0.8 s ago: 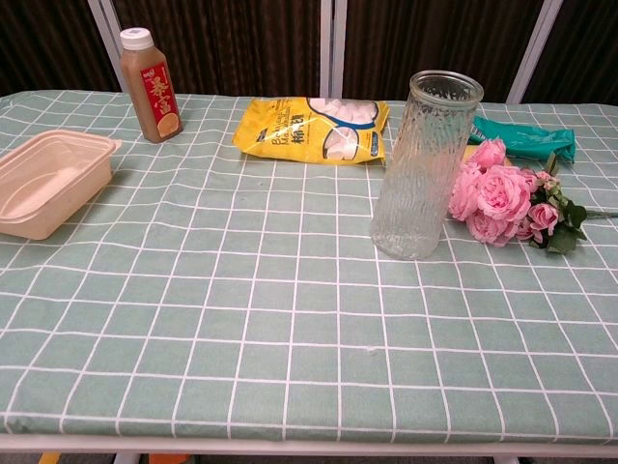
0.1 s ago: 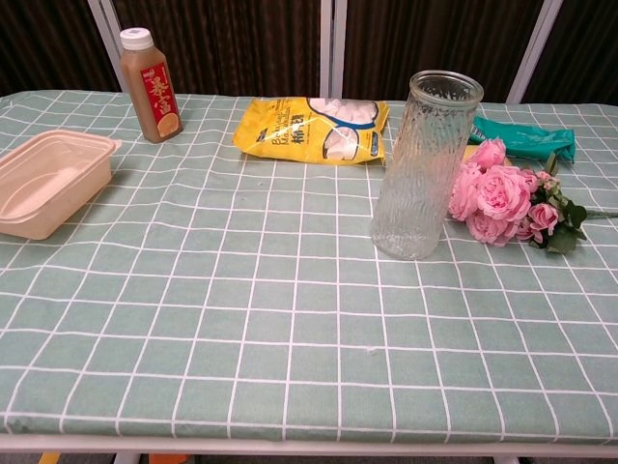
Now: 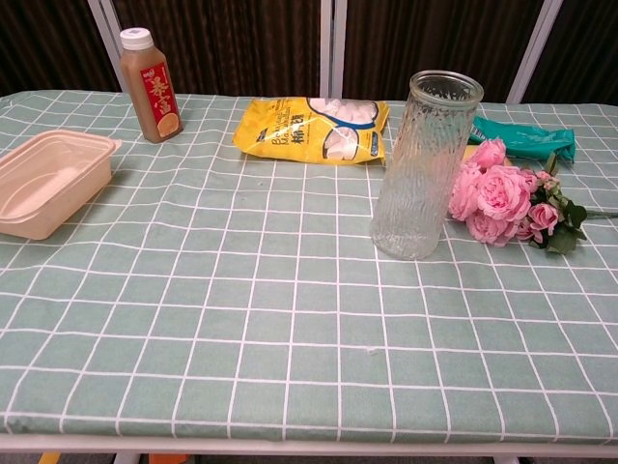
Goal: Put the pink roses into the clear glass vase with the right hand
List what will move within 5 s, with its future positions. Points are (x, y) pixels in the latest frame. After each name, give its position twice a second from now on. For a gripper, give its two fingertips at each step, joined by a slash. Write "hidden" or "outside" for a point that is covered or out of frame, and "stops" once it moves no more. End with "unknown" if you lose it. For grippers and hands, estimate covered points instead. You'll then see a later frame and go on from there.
bouquet of pink roses: (526, 199) (526, 199) (526, 199) (531, 205) (550, 183) hidden hidden (454, 4) (454, 6) (459, 11) (464, 27)
right gripper: outside outside (496, 150)/(526, 241) (495, 153)/(524, 238) (525, 131)/(546, 207) outside outside outside outside outside outside

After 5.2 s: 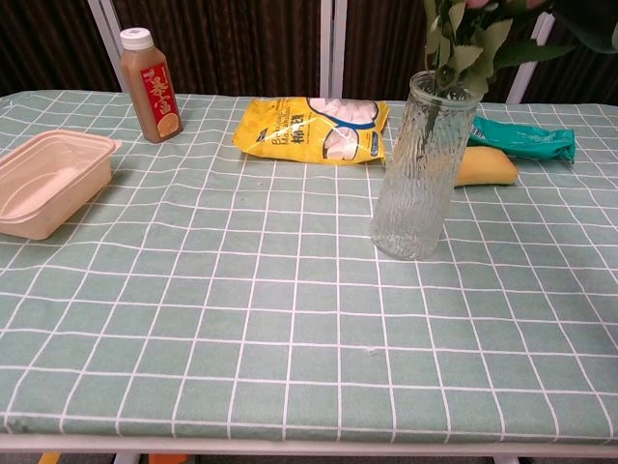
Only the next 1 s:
bouquet of pink roses: (465, 37) (450, 54) (450, 54)

